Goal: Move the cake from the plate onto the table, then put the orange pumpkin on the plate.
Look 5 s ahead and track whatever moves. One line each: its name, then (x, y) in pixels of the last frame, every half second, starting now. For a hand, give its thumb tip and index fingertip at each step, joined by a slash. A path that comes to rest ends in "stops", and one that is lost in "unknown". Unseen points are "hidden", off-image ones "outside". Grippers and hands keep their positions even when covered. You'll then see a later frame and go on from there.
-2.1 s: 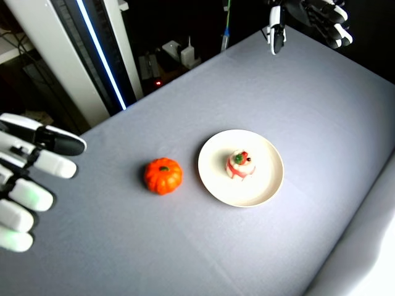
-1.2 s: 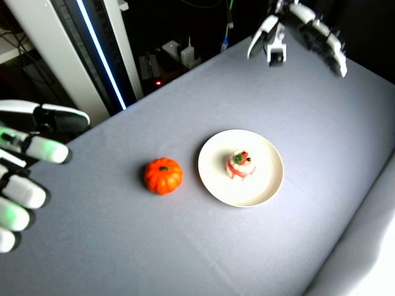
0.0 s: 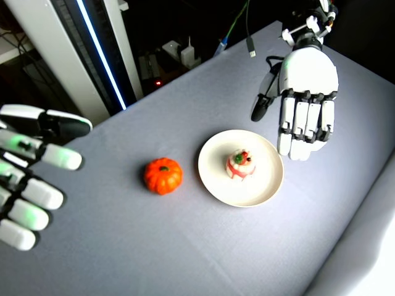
small red and white cake: (240, 165) (240, 165) (240, 165) (240, 165) (240, 166) (241, 168) (240, 167) (245, 159) (257, 139) (269, 119) (273, 108)
left robot hand: (90, 127)/(80, 162) (90, 130)/(81, 166) (91, 134)/(85, 165) (91, 134)/(85, 168) (91, 133)/(87, 168) (92, 133)/(88, 167) (91, 133)/(88, 167) (91, 136)/(89, 169) (92, 137)/(91, 171) (93, 138)/(94, 173) (93, 138)/(95, 174)
right robot hand: (255, 119)/(283, 154) (247, 129)/(259, 162) (243, 136)/(254, 167) (236, 145)/(247, 177) (234, 149)/(252, 183) (231, 151)/(255, 188) (232, 154)/(252, 187) (239, 146)/(254, 174) (251, 126)/(265, 152) (264, 105)/(277, 130) (268, 95)/(282, 119)

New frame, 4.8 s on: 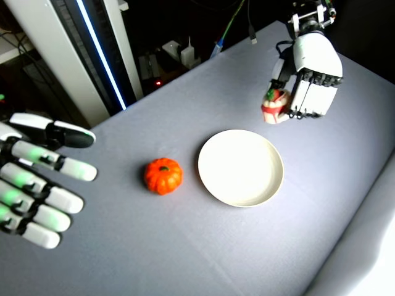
small red and white cake: (276, 107) (268, 110) (260, 113) (261, 116) stops
left robot hand: (93, 139)/(95, 174) (93, 137)/(94, 175) (93, 135)/(93, 176) (93, 137)/(95, 177) (96, 148)/(117, 192) (123, 153)/(169, 187) (139, 158)/(193, 184) (145, 164)/(195, 187) (153, 167)/(197, 191) (157, 169)/(191, 190) (157, 165)/(193, 184)
right robot hand: (272, 92)/(285, 117) (262, 99)/(277, 122) (253, 105)/(270, 127) (255, 93)/(303, 118) (278, 61)/(366, 65) (283, 49)/(369, 53) (281, 54)/(349, 60) (280, 63)/(332, 66) (277, 65)/(329, 67) (275, 65)/(328, 69) (276, 67)/(327, 71)

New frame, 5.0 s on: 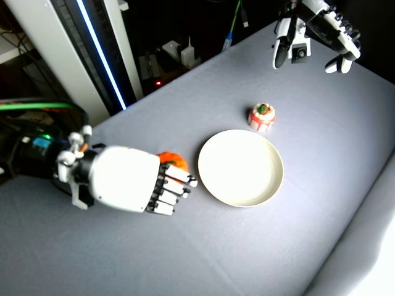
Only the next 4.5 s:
orange pumpkin: (169, 171) (196, 149) (222, 155) (228, 160) (232, 166) (232, 171) (233, 175) (232, 175) stops
left robot hand: (157, 165)/(193, 184) (184, 143)/(219, 155) (210, 150)/(241, 160) (216, 154)/(248, 167) (220, 159)/(253, 174) (221, 162)/(261, 172) (218, 162)/(273, 162) (199, 166)/(256, 169) (179, 170)/(239, 177) (164, 173)/(226, 183)
right robot hand: (276, 67)/(327, 71) (263, 65)/(327, 75) (257, 70)/(322, 86) (254, 74)/(320, 90) (251, 76)/(319, 93) (246, 74)/(319, 94) (244, 70)/(322, 94) (250, 64)/(324, 85) (256, 58)/(326, 76) (260, 52)/(327, 68)

